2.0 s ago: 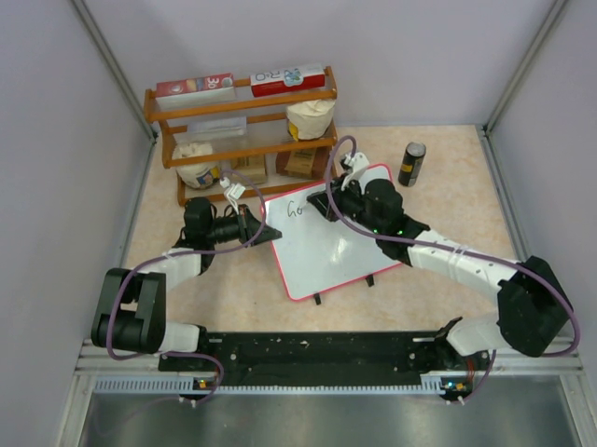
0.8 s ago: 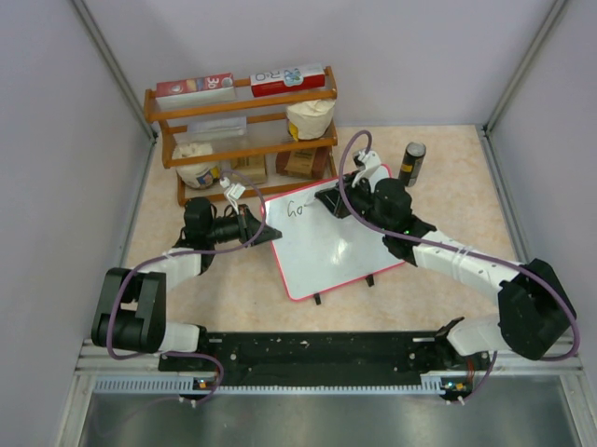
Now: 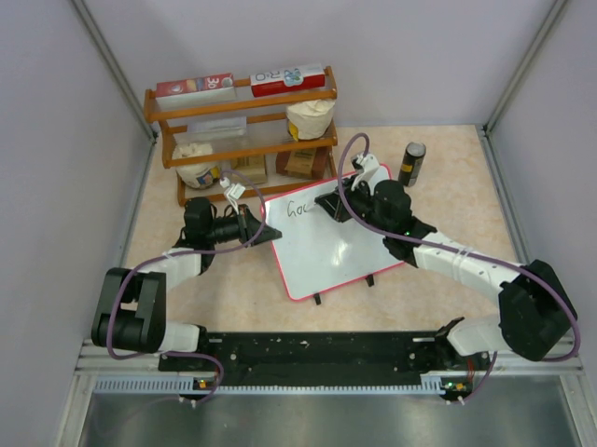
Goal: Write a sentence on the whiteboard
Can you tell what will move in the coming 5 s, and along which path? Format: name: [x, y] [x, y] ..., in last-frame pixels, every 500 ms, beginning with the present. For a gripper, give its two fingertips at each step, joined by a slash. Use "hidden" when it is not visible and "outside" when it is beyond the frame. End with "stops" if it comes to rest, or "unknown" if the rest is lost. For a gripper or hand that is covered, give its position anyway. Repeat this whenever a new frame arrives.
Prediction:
white marker pen: [317, 200] [320, 200] [318, 193] [320, 191] [325, 188] [324, 190] [322, 193] [323, 194] [324, 196] [325, 195] [326, 183]
robot's right gripper: [317, 198]/[319, 197] [320, 198]/[322, 197] [318, 191]/[320, 190] [316, 193]/[318, 192] [325, 185]/[327, 184] [324, 189]/[326, 188] [322, 191]/[324, 190] [321, 194]/[323, 193] [323, 196]/[325, 195] [325, 193]/[327, 192] [325, 179]/[328, 179]

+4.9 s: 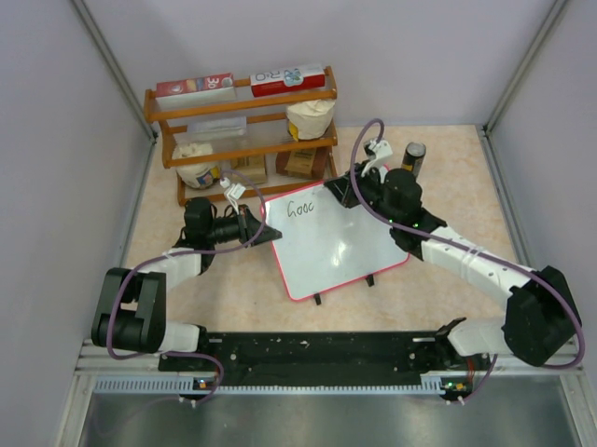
white marker pen: [326, 183] [323, 180] [323, 182] [325, 190] [326, 194] [333, 191] [339, 189] [344, 187] [344, 188] [340, 187] [337, 186]
robot's right gripper: [326, 181]/[328, 180] [322, 177]/[324, 176] [322, 180]/[324, 179] [325, 188]/[327, 187] [326, 193]/[328, 192] [332, 191]/[334, 190] [345, 184]/[347, 183] [344, 185]/[347, 185] [344, 186]/[347, 185] [340, 187]/[342, 186] [336, 183]/[337, 182]

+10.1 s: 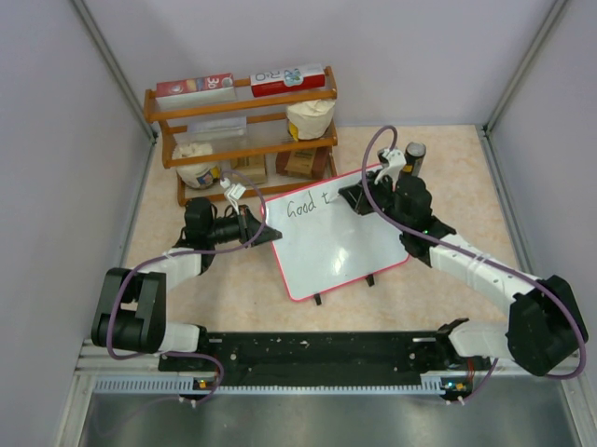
white marker pen: [340, 191] [343, 178] [341, 173] [342, 180] [343, 188] [343, 190] [343, 185] [344, 181] [345, 185] [348, 191] [349, 185]
robot's right gripper: [341, 189]/[343, 189] [344, 177]/[346, 176] [342, 171]/[344, 171] [342, 177]/[345, 177] [344, 187]/[346, 186] [344, 189]/[346, 189] [343, 183]/[346, 183] [344, 178]/[346, 178] [346, 183]/[348, 182] stops

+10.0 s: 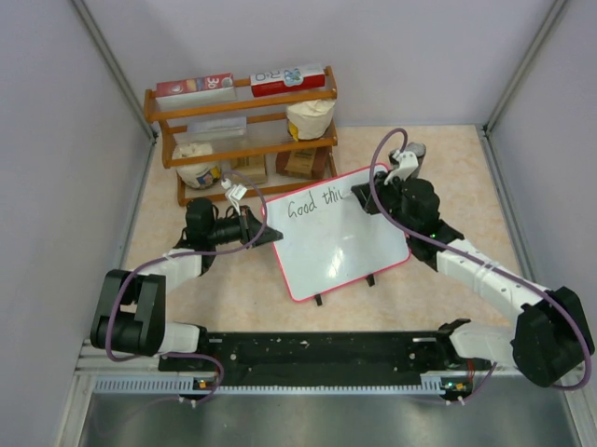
white marker pen: [354, 188] [352, 184] [352, 181] [354, 181] [356, 184] [361, 183] [362, 179] [358, 180] [358, 187] [360, 185] [360, 178]
robot's right gripper: [354, 187]/[357, 186] [354, 184]/[356, 184] [352, 178]/[355, 178] [353, 178]/[356, 178] [357, 184]/[359, 184] [363, 180]/[365, 180] [363, 177]/[365, 177] [358, 177]/[360, 177] [359, 186]/[361, 185] [361, 183]/[363, 183] [361, 176]/[363, 176]

